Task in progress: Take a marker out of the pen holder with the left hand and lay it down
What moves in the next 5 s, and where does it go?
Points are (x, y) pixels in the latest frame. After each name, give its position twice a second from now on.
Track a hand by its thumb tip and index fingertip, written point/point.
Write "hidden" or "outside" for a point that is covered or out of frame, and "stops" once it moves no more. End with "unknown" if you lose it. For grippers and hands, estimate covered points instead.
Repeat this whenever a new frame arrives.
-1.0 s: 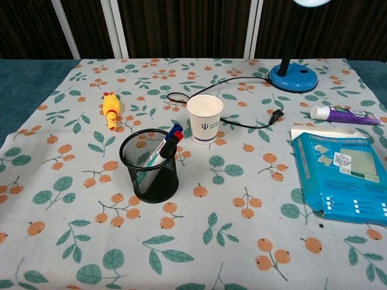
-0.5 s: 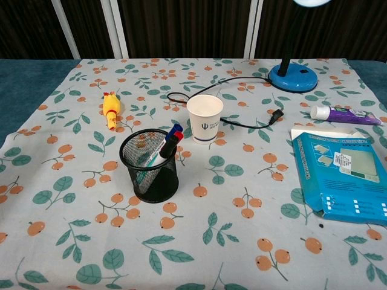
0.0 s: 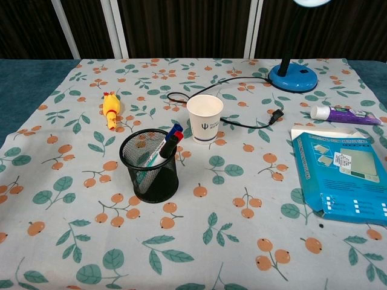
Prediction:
white marker with black cap: (155, 161) (155, 161) (155, 161) (155, 161) (155, 161) (158, 161) (155, 165) (151, 165) (151, 166) (152, 159) (125, 100)
five-fingered robot hand: outside (0, 151)/(8, 80) (78, 155)/(107, 117) (134, 160)/(153, 135) (148, 156)/(161, 137) (155, 161)/(169, 144) (158, 164)/(163, 156) (157, 163)/(159, 154) (153, 161)/(157, 150) (151, 153)/(157, 143) (118, 94)/(127, 82)

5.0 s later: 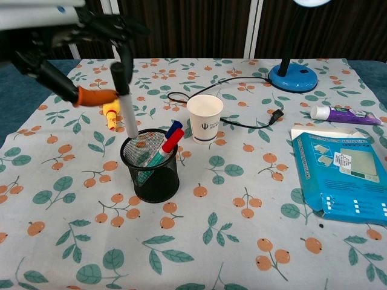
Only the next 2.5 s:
white marker with black cap: (125, 100) (41, 72) (66, 115) (112, 124) (149, 155) (149, 155)
five-fingered robot hand: (118, 94)/(127, 82) (30, 63)/(34, 53) (62, 108)/(65, 100) (103, 107)/(109, 92) (105, 89)/(121, 41) outside

